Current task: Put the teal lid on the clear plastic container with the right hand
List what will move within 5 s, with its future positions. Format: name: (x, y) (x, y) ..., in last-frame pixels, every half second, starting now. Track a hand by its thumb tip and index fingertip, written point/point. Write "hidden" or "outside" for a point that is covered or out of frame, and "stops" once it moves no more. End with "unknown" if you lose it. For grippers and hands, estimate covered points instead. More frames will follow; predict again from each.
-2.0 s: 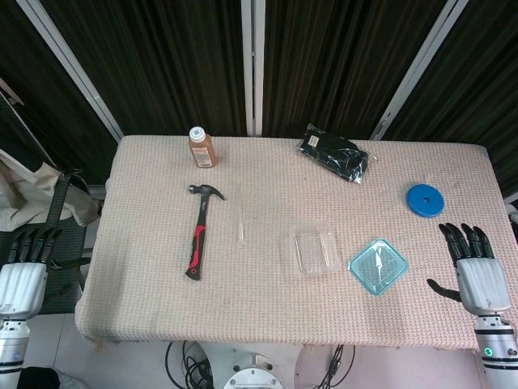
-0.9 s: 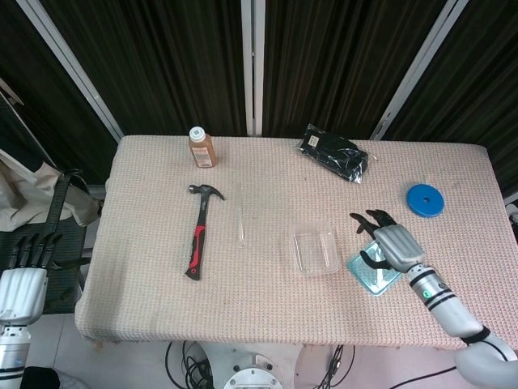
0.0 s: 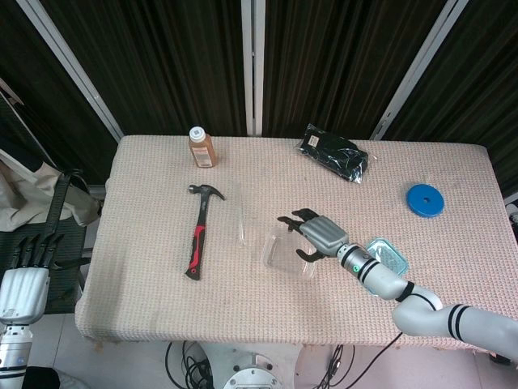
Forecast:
clear plastic container: (291, 252) (295, 247) (295, 244) (296, 242) stops
teal lid: (378, 266) (378, 266) (378, 266) (378, 266) (376, 265) (372, 262) (363, 253) (363, 252) (363, 251) (366, 249) (367, 245)
left robot hand: (91, 260)/(63, 234) (91, 260)/(61, 237) (91, 260)/(59, 239) (91, 260)/(62, 237) (91, 260)/(69, 237) (91, 260)/(69, 238) (91, 260)/(68, 239) (91, 260)/(70, 240) stops
right robot hand: (296, 250)/(278, 218) (295, 281)/(270, 234) (300, 271)/(279, 224) (338, 266)/(319, 217) (385, 287)/(361, 241) (381, 284)/(358, 238) (362, 276)/(340, 231) (359, 275)/(340, 230) (361, 275)/(343, 230) (364, 273)/(347, 227) (364, 270)/(347, 219)

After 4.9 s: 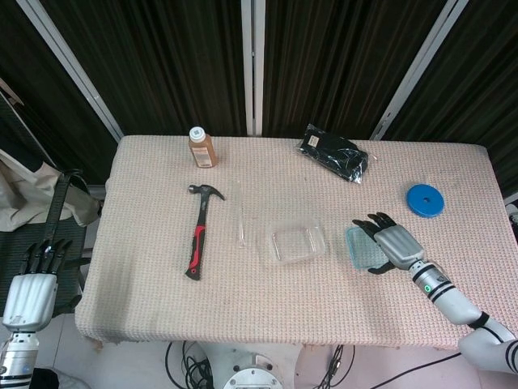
clear plastic container: (297, 241) (297, 241) (297, 241) (295, 241) (293, 240) (291, 239) (294, 238) (300, 235) stops
teal lid: (372, 246) (347, 242) (307, 241) (295, 241) (293, 240) (291, 239) (294, 238) (300, 235) stops
right robot hand: (368, 270)/(352, 220) (346, 268)/(327, 215) (305, 266)/(285, 215) (294, 266)/(273, 216) (290, 265)/(269, 216) (289, 262)/(269, 214) (292, 261)/(273, 212) (298, 259)/(281, 210) (300, 257)/(282, 209) (298, 259)/(278, 212) (299, 270)/(277, 223)

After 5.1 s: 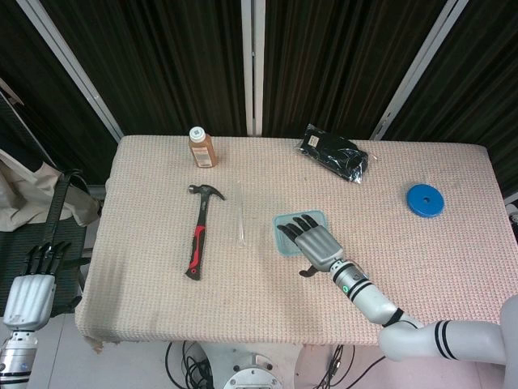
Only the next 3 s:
right robot hand: (299, 273)/(277, 226) (299, 273)/(276, 228) (300, 272)/(278, 226) (318, 282)/(298, 233) (326, 285)/(308, 237) (326, 273)/(309, 223) (319, 262)/(302, 214)

